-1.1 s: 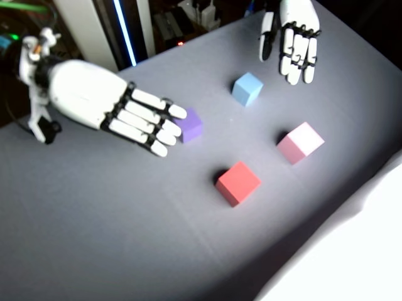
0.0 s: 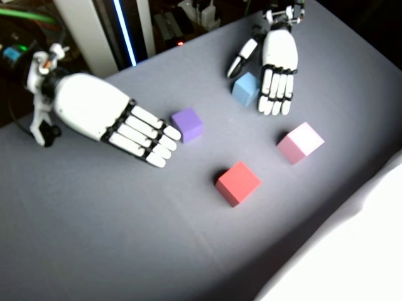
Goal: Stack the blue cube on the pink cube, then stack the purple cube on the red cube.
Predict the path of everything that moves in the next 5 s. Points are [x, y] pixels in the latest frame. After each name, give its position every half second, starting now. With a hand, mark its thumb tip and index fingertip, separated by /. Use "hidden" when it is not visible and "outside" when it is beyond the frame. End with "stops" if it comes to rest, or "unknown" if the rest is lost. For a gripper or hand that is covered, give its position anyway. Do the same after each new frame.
light blue cube: [247, 89] [260, 88] [273, 88] [287, 98] [300, 111] [314, 124] [318, 130] stops
left robot hand: [142, 119]/[180, 137] [142, 119]/[180, 137] [141, 119]/[180, 137] [142, 119]/[179, 137] [142, 120]/[179, 137] [142, 120]/[178, 137] [141, 121]/[177, 138] [143, 117]/[179, 132] [151, 115]/[187, 128] [160, 116]/[193, 129] [169, 118]/[197, 130]
right robot hand: [229, 77]/[261, 112] [246, 75]/[271, 108] [264, 74]/[280, 105] [276, 86]/[293, 115] [287, 102]/[307, 129] [298, 118]/[321, 142] [294, 122]/[341, 154] [285, 102]/[349, 130] [280, 69]/[329, 74] [279, 60]/[324, 61] [279, 58]/[325, 60]

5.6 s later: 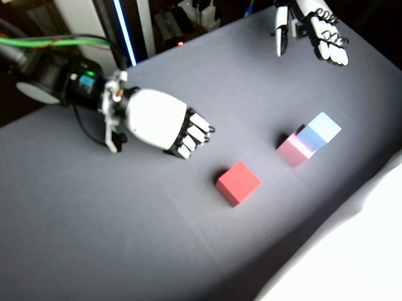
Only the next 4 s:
purple cube: [191, 125] [207, 128] hidden hidden [252, 172] stops
left robot hand: [180, 120]/[202, 132] [207, 132]/[232, 147] [230, 153]/[257, 170] [238, 162]/[267, 180] [239, 163]/[275, 186] [237, 155]/[295, 185] [229, 137]/[287, 170] [222, 119]/[275, 154] [164, 87]/[200, 114]
right robot hand: [280, 56]/[325, 59] [279, 55]/[325, 59] [279, 58]/[324, 62] [276, 59]/[319, 66] [275, 59]/[318, 66] [274, 58]/[318, 65] [273, 57]/[317, 64] [272, 56]/[317, 61] [276, 34]/[329, 40]

